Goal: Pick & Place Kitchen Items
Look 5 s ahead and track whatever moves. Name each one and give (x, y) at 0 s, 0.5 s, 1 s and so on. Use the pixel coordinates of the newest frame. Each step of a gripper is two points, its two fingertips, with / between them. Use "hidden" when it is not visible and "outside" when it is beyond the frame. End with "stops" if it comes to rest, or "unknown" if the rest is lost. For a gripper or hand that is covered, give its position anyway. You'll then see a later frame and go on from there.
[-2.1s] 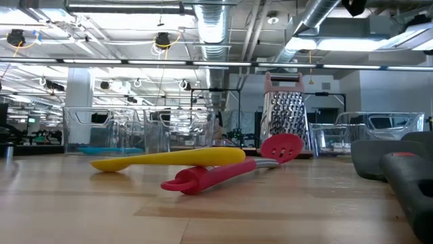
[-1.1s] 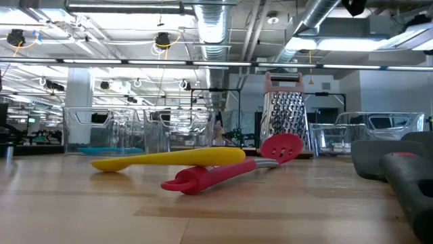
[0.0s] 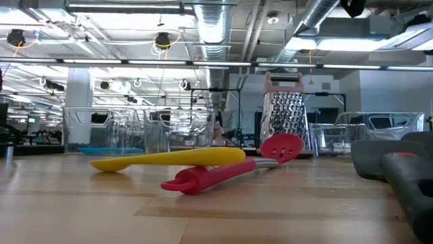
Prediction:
robot's left gripper: outside outside outside outside outside (220, 30)/(215, 23) (182, 84)/(165, 77) (191, 107)/(173, 100) (158, 134)/(132, 130) (169, 170)/(145, 172) (170, 178)/(153, 180)

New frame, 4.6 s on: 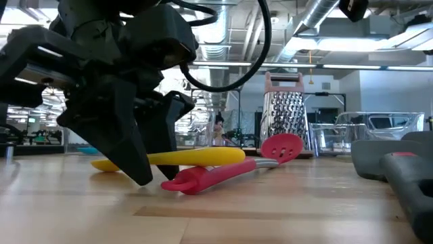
yellow silicone spoon: (168, 159) (165, 158) (160, 119) (145, 40) hidden hidden hidden (142, 7) (141, 42) (132, 73) (127, 96)
red slotted spoon: (232, 167) (234, 167) (238, 166) stops
robot's left gripper: (169, 176)/(145, 179) (170, 178)/(158, 179) (160, 158)/(159, 158) (200, 18)/(200, 17) outside outside outside (163, 1)/(163, 0) (153, 44)/(153, 44) (143, 81)/(144, 81) (136, 100)/(136, 100)
robot's right gripper: outside outside outside outside outside outside outside (304, 16)/(304, 16) (302, 21)/(302, 21) (303, 22)/(303, 22) (306, 27)/(306, 27)

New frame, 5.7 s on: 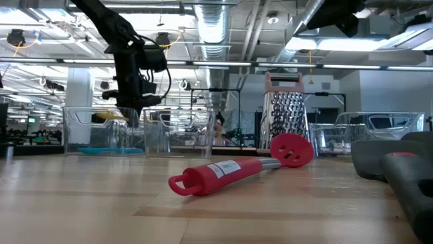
yellow silicone spoon: (124, 119) (113, 141) (110, 147) stops
robot's left gripper: (133, 126)/(133, 126) (119, 149)/(120, 149) (121, 147)/(124, 148) (135, 112)/(140, 112) (148, 53)/(149, 53) (165, 15)/(165, 15) outside outside outside outside outside
robot's right gripper: (307, 28)/(307, 28) (307, 28)/(307, 28) (307, 28)/(307, 28) (306, 28)/(306, 28) (305, 26)/(305, 26) (303, 24)/(304, 24) (298, 15)/(298, 15) (294, 18)/(294, 18) (295, 8)/(295, 8) outside outside

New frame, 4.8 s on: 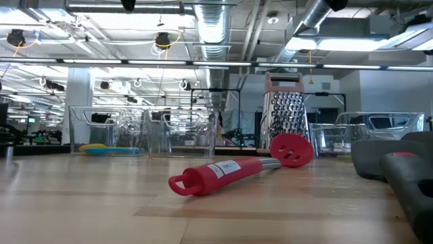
robot's right gripper: outside outside outside outside outside (292, 38)/(292, 38) (284, 62)/(284, 62) (322, 39)/(322, 39) (410, 23)/(410, 23) outside outside

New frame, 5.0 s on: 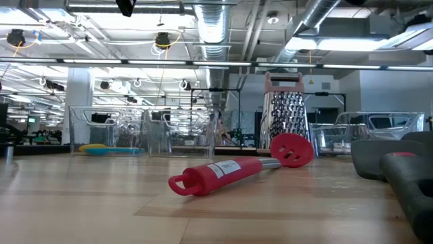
black spatula with red accent: (402, 178) (402, 178) (402, 178) (397, 177) (360, 156) (331, 74) (297, 20) (292, 22) (271, 30) (258, 34) (256, 34)
robot's left gripper: outside outside outside outside outside outside outside outside outside (202, 16)/outside (219, 38)/(223, 17)
robot's right gripper: outside (370, 68)/(352, 75) (425, 141)/(360, 140) (428, 196)/(369, 186) (392, 177)/(376, 175) (330, 80)/(323, 81) outside/(259, 0) (260, 7)/(261, 8) (261, 35)/(258, 33) (255, 46)/(252, 43) (252, 44)/(249, 41)

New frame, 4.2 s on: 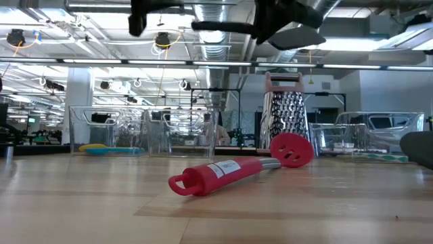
black spatula with red accent: (258, 34) (257, 34) (256, 34) (254, 34) (254, 32) (253, 25) (252, 19) hidden hidden hidden hidden
robot's left gripper: (184, 3)/outside (208, 31)/(212, 9) (224, 43)/(228, 22) (234, 38)/(238, 19) (235, 32)/(236, 29) (236, 29)/(236, 26) (232, 39)/(233, 37) (226, 24)/(226, 22) outside outside outside
robot's right gripper: (257, 43)/(255, 40) (253, 46)/(250, 42) (251, 44)/(248, 41) (251, 44)/(248, 41) (251, 45)/(248, 41) (256, 45)/(245, 30) (264, 0)/outside outside outside outside outside

